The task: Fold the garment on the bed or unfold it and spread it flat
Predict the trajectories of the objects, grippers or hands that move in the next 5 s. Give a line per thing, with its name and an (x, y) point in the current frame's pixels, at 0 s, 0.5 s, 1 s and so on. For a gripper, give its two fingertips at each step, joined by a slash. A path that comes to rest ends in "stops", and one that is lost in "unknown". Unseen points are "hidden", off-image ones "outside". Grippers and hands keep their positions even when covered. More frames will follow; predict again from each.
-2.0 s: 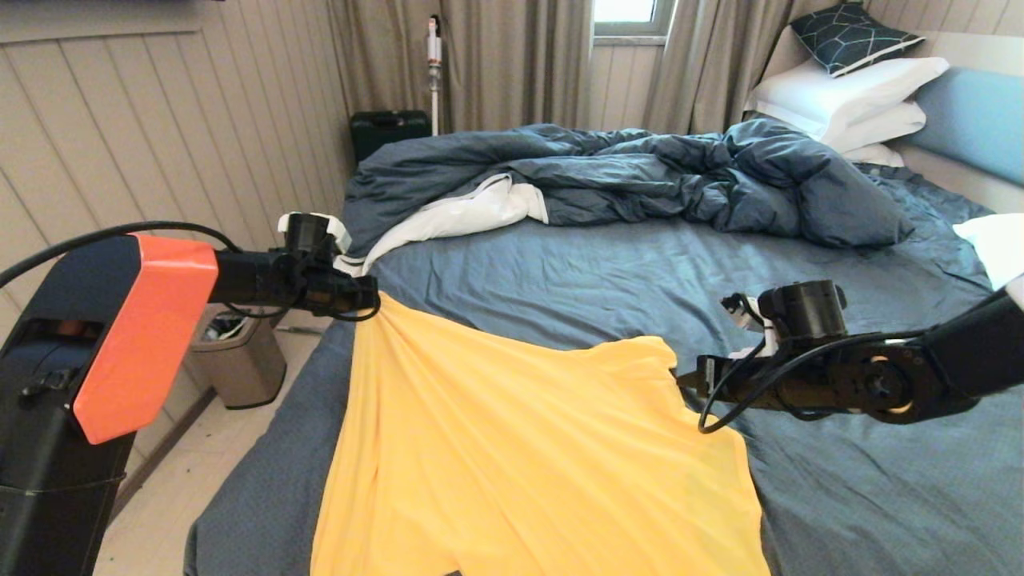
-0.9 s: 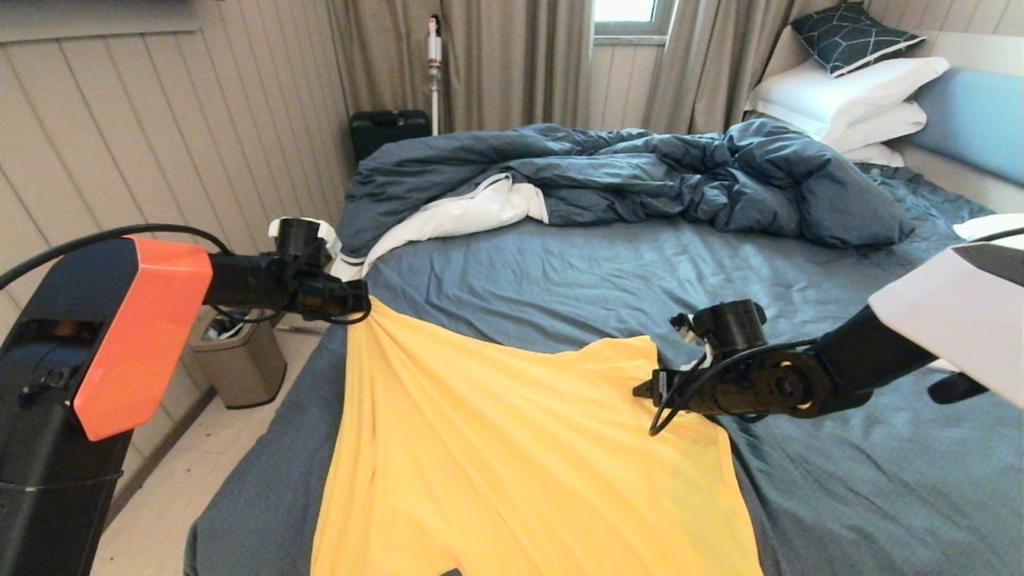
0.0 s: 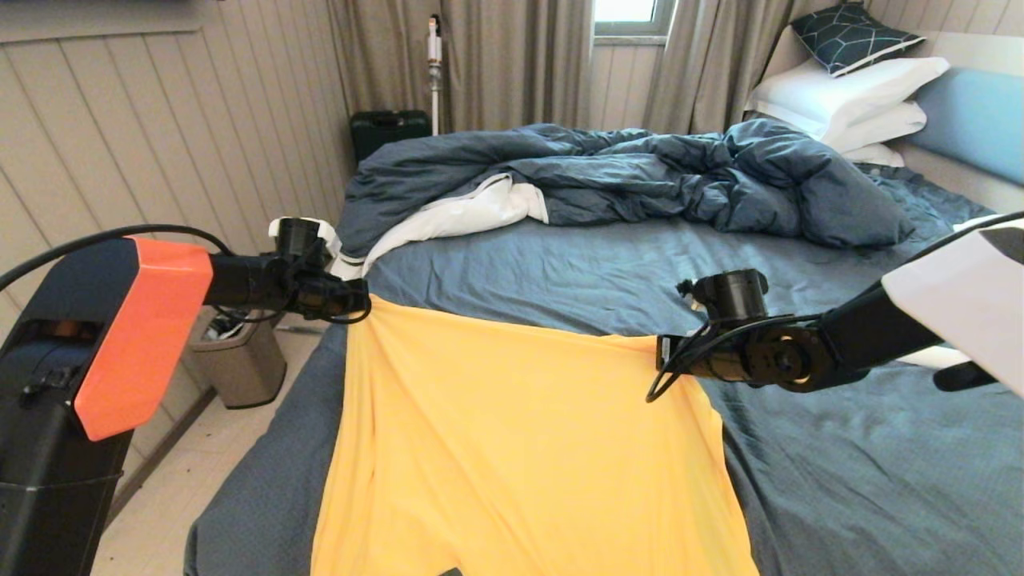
yellow garment: (525, 459) (528, 443) (528, 432) (528, 433) (528, 438) stops
robot's left gripper: (357, 305)/(358, 305) (353, 292)/(354, 292) (354, 289)/(355, 289) (352, 296)/(353, 296) (335, 298)/(363, 296) (315, 299)/(351, 295) (318, 298)/(319, 298) (289, 341)/(290, 341) (253, 469)/(255, 468) (281, 511)/(283, 511) (285, 517)/(309, 515)
robot's right gripper: (670, 354)/(672, 354) (679, 329)/(681, 329) (677, 315)/(679, 315) (675, 317)/(677, 317) (662, 320)/(697, 321) (667, 312)/(720, 314) (673, 299)/(730, 302) (695, 322)/(699, 322) (756, 392)/(759, 392) (802, 402)/(805, 402) (799, 396)/(802, 397)

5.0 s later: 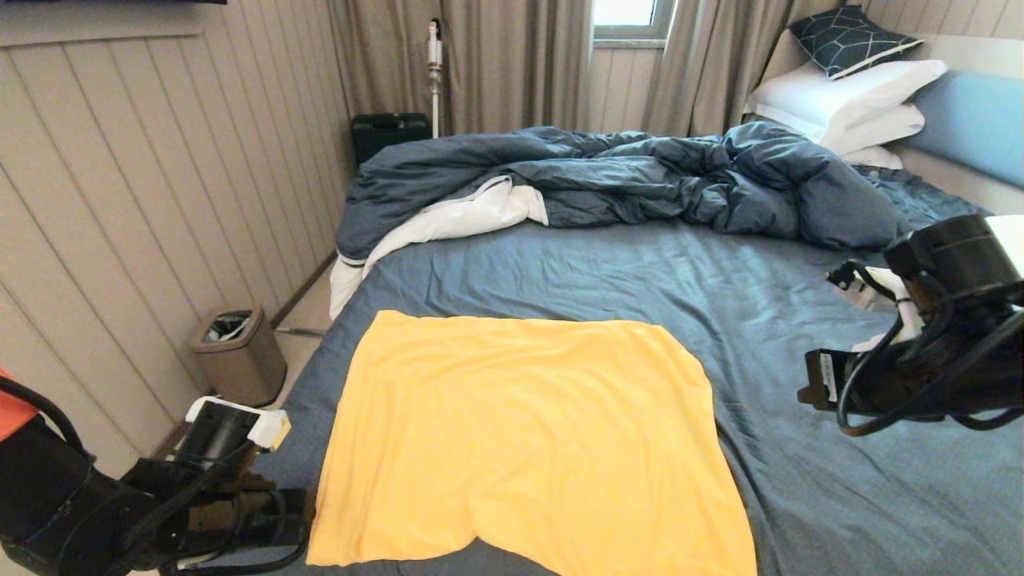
robot's left gripper: (285, 517)/(309, 515) (284, 526)/(342, 520) (274, 522)/(345, 513) (278, 535)/(353, 524) (296, 540)/(359, 529) (327, 547)/(330, 547) (307, 540)/(309, 540) (286, 538)/(288, 538) (260, 529)/(262, 529) (252, 527)/(254, 526) (220, 524)/(270, 514)
robot's right gripper: (799, 396)/(802, 397) (793, 395)/(796, 396) (789, 393)/(792, 393) (787, 391)/(789, 391) (775, 387)/(778, 387) (769, 387)/(771, 388) stops

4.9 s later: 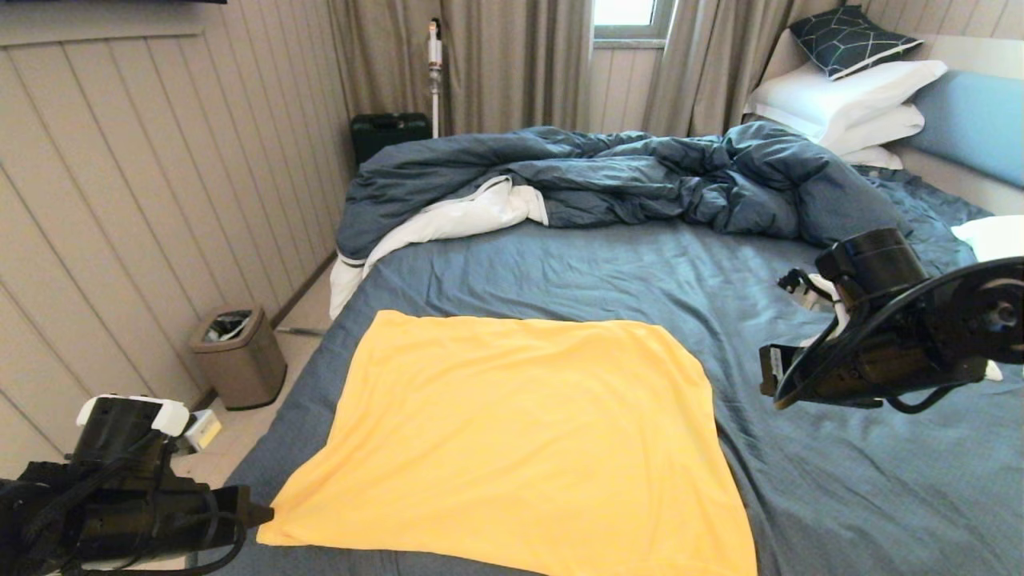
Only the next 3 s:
robot's left gripper: (229, 526)/(269, 517) (198, 517)/(247, 508) (97, 535)/(100, 534) outside outside outside outside
robot's right gripper: (764, 389)/(767, 389) (774, 393)/(777, 393) (888, 429)/(891, 429) outside outside/(983, 574) outside outside

